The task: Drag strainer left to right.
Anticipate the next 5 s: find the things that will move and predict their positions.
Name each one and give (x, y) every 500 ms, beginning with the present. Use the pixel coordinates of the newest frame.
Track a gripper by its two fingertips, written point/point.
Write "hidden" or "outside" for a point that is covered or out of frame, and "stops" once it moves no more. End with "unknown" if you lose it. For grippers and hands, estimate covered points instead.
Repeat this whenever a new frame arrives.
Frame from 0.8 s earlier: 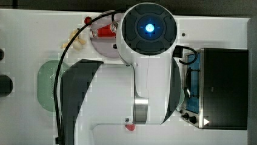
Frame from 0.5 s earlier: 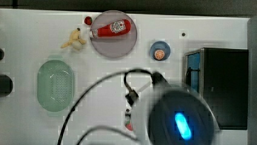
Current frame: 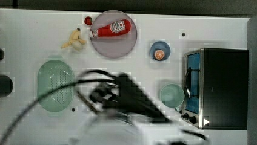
green oval strainer: (56, 86) (56, 86) (56, 86) (56, 86) (59, 86) (67, 88) (74, 89) (89, 88) (109, 85) (131, 84) (142, 86)
gripper: (131, 115)/(107, 90) (54, 99)/(36, 82) (37, 105)/(29, 86) (54, 94)/(53, 77) (71, 96)/(71, 80) (79, 93)/(79, 77) (86, 95)/(87, 79) (100, 97)/(100, 81) (121, 91)/(123, 75) (141, 91)/(142, 75) (151, 94)/(152, 78)

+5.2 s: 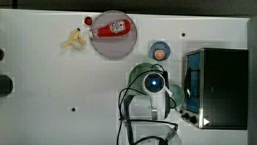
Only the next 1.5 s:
gripper: (153, 95)/(152, 80) (146, 89)/(142, 71) (139, 97)/(131, 76) (141, 111)/(125, 87)

